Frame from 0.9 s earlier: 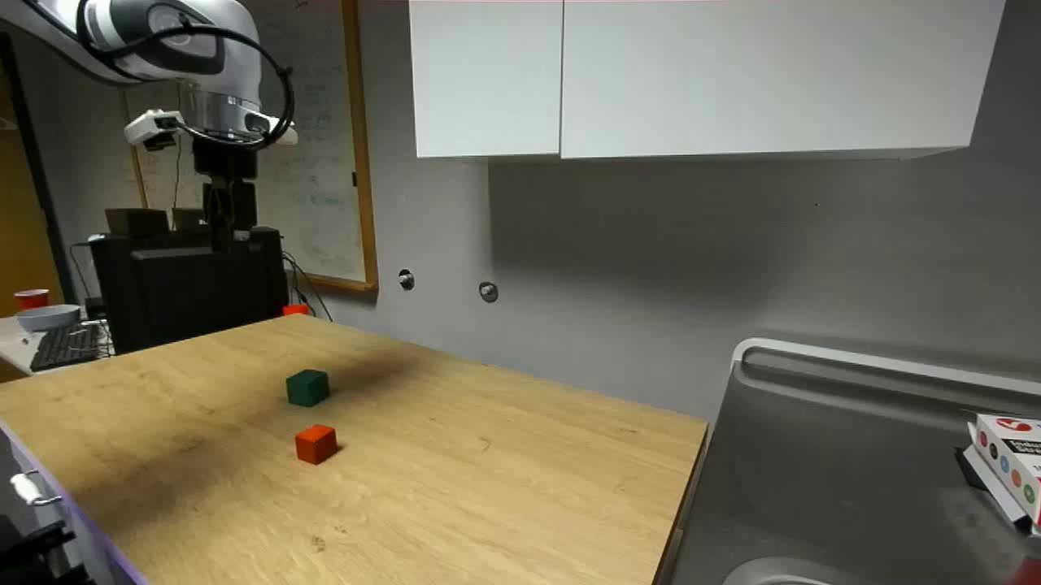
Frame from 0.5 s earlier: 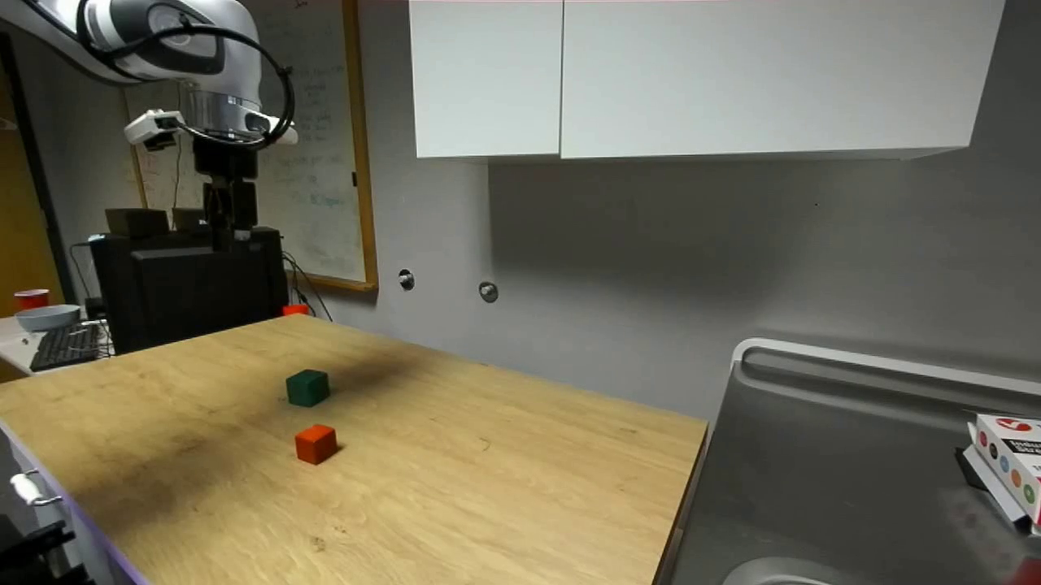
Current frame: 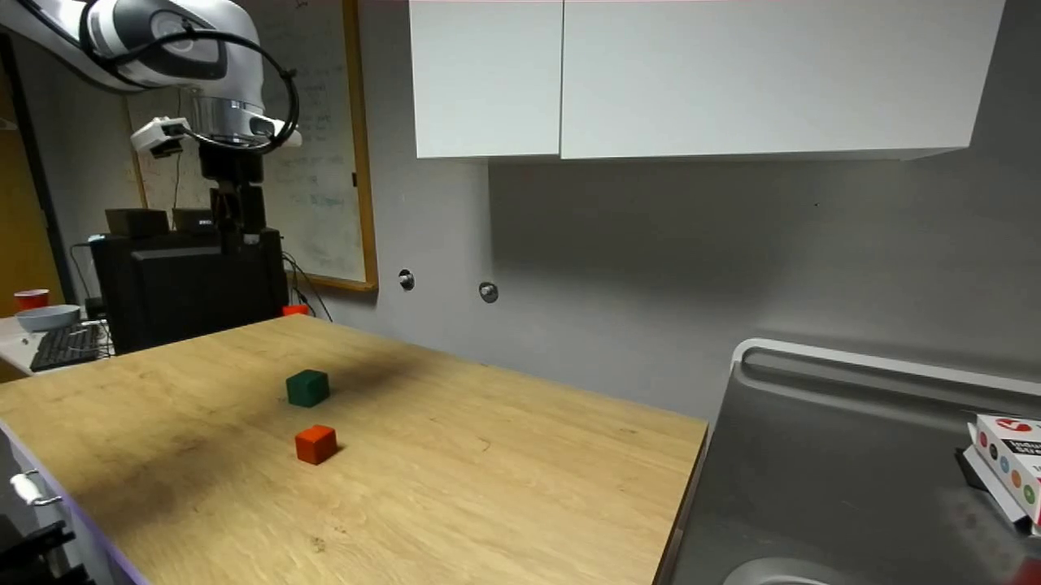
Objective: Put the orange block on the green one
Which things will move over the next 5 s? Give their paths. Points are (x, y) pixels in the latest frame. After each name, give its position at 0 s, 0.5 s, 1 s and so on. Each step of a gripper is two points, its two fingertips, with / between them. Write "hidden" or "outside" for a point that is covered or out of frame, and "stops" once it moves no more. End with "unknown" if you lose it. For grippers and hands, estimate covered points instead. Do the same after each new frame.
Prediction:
orange block: (316, 444) (316, 444) (316, 444) (316, 444) (316, 444) (317, 439) (322, 427) (321, 396) (321, 366) (315, 352) (306, 357)
gripper: (251, 259)/(232, 255) (300, 303)/(284, 292) (298, 378)/(295, 352) (287, 429)/(291, 394) (305, 449)/(309, 414) (324, 454)/(325, 431) (334, 442)/(334, 427) (354, 394)/(350, 384) (344, 359)/(337, 354) (330, 353)/(320, 350) (322, 362)/(311, 360)

